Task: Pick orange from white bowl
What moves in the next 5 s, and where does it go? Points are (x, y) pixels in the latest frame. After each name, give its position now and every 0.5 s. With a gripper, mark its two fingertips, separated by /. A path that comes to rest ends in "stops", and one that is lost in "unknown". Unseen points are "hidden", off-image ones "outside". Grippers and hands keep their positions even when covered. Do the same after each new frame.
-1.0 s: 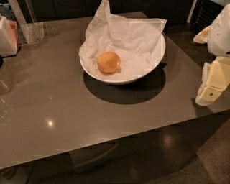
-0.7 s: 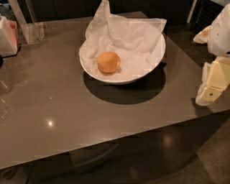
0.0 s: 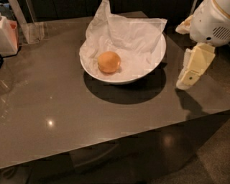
robot gripper: (180, 87)/(177, 31) (159, 73)/(157, 25) (158, 72)/(156, 25) (142, 73)/(142, 32) (133, 71)/(133, 42) (129, 68)/(129, 47) (123, 68)/(123, 46) (116, 69)/(116, 45) (109, 73)/(109, 49) (106, 74)/(107, 52) (105, 73)/(107, 56)

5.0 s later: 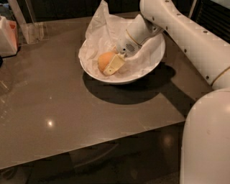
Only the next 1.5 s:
orange: (109, 63) (111, 62) (115, 56) (118, 50)
robot gripper: (105, 73)/(107, 56) (107, 73)/(109, 56) (112, 69)/(114, 49) (115, 65)/(116, 43)

